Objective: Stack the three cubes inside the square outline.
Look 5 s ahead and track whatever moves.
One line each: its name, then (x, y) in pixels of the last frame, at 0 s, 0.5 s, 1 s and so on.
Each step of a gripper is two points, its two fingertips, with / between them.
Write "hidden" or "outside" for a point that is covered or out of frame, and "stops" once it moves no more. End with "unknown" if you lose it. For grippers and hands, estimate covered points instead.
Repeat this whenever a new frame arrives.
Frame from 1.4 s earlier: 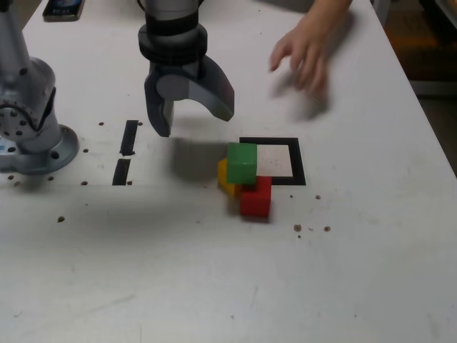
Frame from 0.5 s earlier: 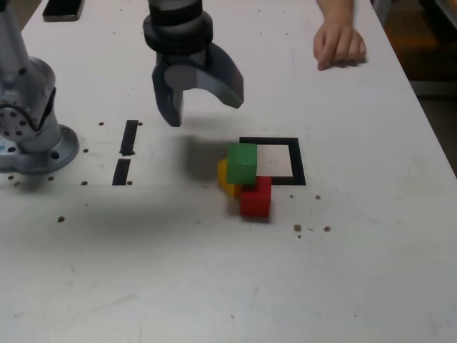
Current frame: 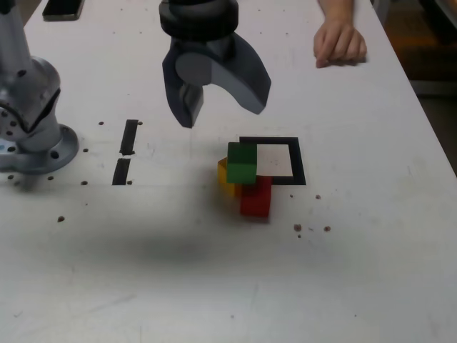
green cube: (242, 163) (240, 162) (238, 162) (234, 156) (220, 130) (207, 104) (205, 113) (206, 136) stops
gripper: (266, 123)/(200, 115) (280, 163)/(214, 149) (273, 185)/(219, 172) (227, 167)/(227, 167) (215, 100)/(215, 100) (200, 100)/(193, 99) (221, 116)/(186, 113) (235, 130)/(186, 126) (245, 119)/(187, 116) (271, 155)/(204, 152) (286, 198)/(217, 191)

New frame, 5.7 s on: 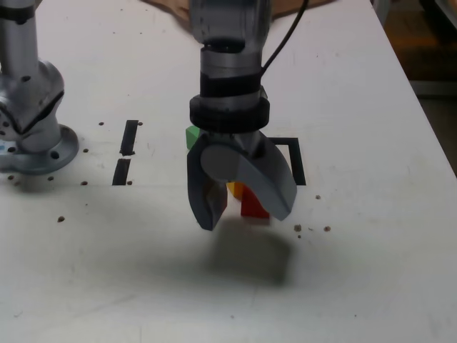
yellow cube: (241, 175) (241, 175) (241, 175) hidden hidden hidden (242, 172) (242, 172) (196, 180) (118, 183) (118, 183)
red cube: (257, 197) (257, 197) (257, 197) (251, 197) (275, 173) (300, 149) (310, 132) (301, 126) (245, 141) (241, 131) (264, 143)
gripper: (291, 235)/(224, 223) (300, 235)/(235, 223) (294, 230)/(232, 218) (258, 235)/(238, 231) (255, 233)/(245, 231) (294, 213)/(283, 213) (337, 159)/(327, 161) (323, 154)/(314, 156) (252, 173)/(243, 175) (251, 164)/(242, 165) (269, 178)/(259, 178)

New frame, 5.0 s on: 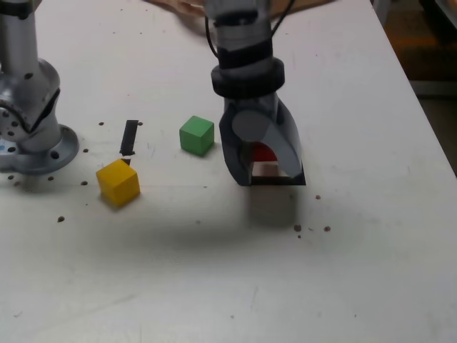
red cube: (264, 143) (273, 151) (274, 157) (276, 162) (280, 160) (283, 159) (283, 159) (284, 159) (287, 160) (287, 161) (276, 153)
gripper: (269, 178)/(259, 178) (290, 188)/(269, 188) (308, 187)/(264, 187) (316, 181)/(259, 182) (312, 112)/(248, 119) (293, 114)/(227, 118) (316, 123)/(252, 125) (312, 141)/(259, 145) (294, 158)/(262, 160) (280, 161)/(276, 161) (260, 142)/(257, 142)

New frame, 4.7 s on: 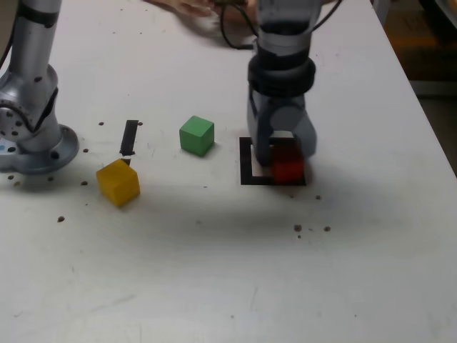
red cube: (287, 161) (269, 147) (268, 149) stops
gripper: (272, 157)/(270, 157) (259, 141)/(256, 142) (260, 144)/(255, 144) (276, 146)/(255, 147) (296, 148)/(252, 149) (306, 137)/(254, 141) (271, 78)/(214, 83) (162, 127)/(110, 104) (137, 184)/(94, 155) (140, 212)/(101, 184) (138, 205)/(135, 203)

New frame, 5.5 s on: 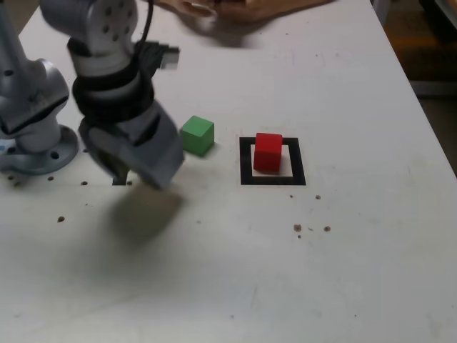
yellow cube: hidden (210, 118) (267, 116) (273, 123) (266, 124) (269, 126) (277, 133) stops
gripper: (140, 170)/(137, 169) (167, 114)/(164, 113) (273, 135)/(265, 135) (281, 141)/(270, 141) (278, 142)/(262, 142) (292, 142)/(259, 143) (313, 142)/(255, 145) (316, 136)/(255, 139) (278, 90)/(214, 90) (236, 114)/(179, 98) (226, 136)/(175, 116)

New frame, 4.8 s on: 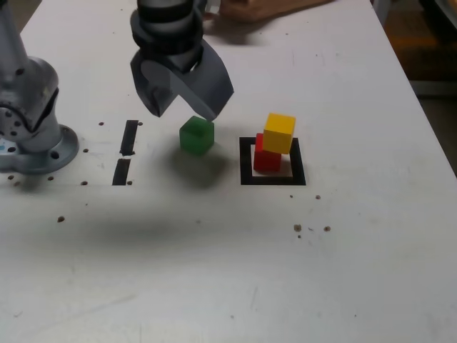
green cube: (197, 136) (197, 136) (198, 136) (222, 112) (246, 89) (265, 72) (267, 84) (268, 95) (271, 104) stops
gripper: (223, 127)/(171, 107) (229, 148)/(182, 128) (203, 140)/(193, 136) (189, 127)/(189, 127) (223, 81)/(222, 80) (267, 82)/(263, 82) (282, 105)/(277, 104) (282, 111)/(267, 108) (288, 114)/(265, 109) (298, 114)/(268, 108) (306, 120)/(263, 110)

